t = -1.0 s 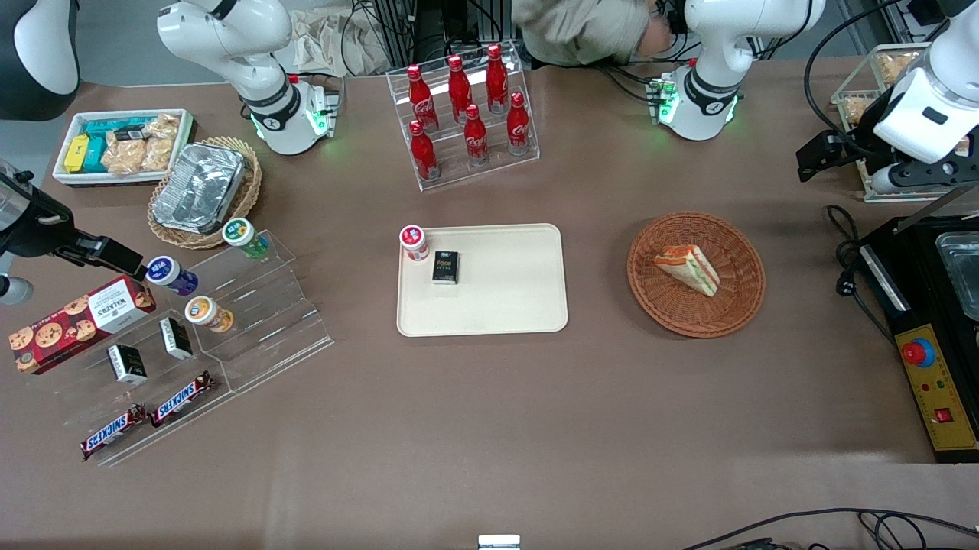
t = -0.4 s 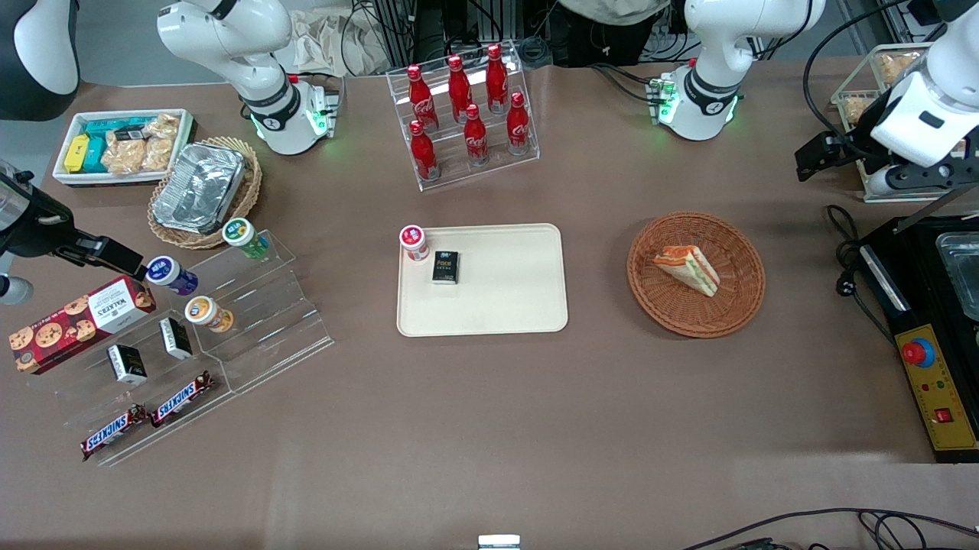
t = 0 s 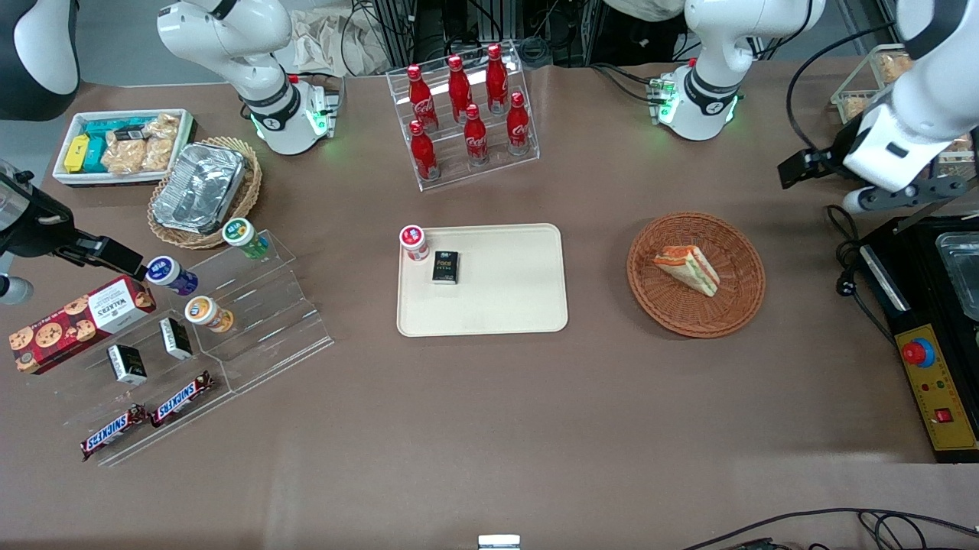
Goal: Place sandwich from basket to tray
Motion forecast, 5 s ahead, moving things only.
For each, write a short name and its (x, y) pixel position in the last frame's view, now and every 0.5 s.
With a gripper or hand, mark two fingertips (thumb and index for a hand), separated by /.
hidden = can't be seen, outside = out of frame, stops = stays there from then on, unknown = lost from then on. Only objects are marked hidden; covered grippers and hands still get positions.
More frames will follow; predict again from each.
wrapped triangular sandwich: (688, 269) (688, 269) (688, 269) (688, 269) (688, 269) (687, 270) (687, 270) (700, 267) (735, 254) (732, 238) (667, 233)
gripper: (784, 184)/(839, 175) (747, 216)/(792, 202) (701, 244)/(734, 221) (689, 273)/(714, 245) (672, 274)/(696, 246) (674, 272)/(690, 254) (679, 269)/(686, 261) (696, 264)/(699, 259) (735, 250)/(739, 244) (735, 231)/(741, 226) (654, 207)/(660, 203)

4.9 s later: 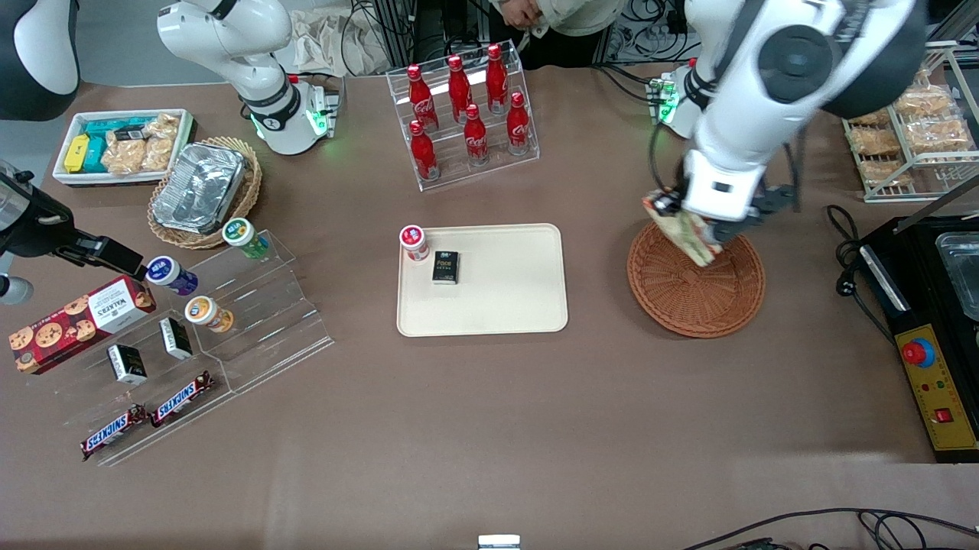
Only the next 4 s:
wrapped triangular sandwich: (684, 228) (611, 251) (558, 271) (539, 286) stops
person's hand: (534, 11)/(534, 21) (522, 13)/(522, 23) (510, 11)/(510, 22) (510, 8)/(509, 18) (537, 5)/(534, 14) (546, 6)/(543, 14) (516, 12)/(514, 23) (525, 17)/(518, 29) (552, 21)/(543, 34)
gripper: (671, 213)/(678, 209) (590, 221)/(597, 218) (533, 247)/(540, 246) (527, 264)/(533, 264) (533, 266)/(540, 266) (539, 265)/(574, 264) (636, 265)/(687, 258) (730, 248)/(788, 244) (772, 226)/(833, 220)

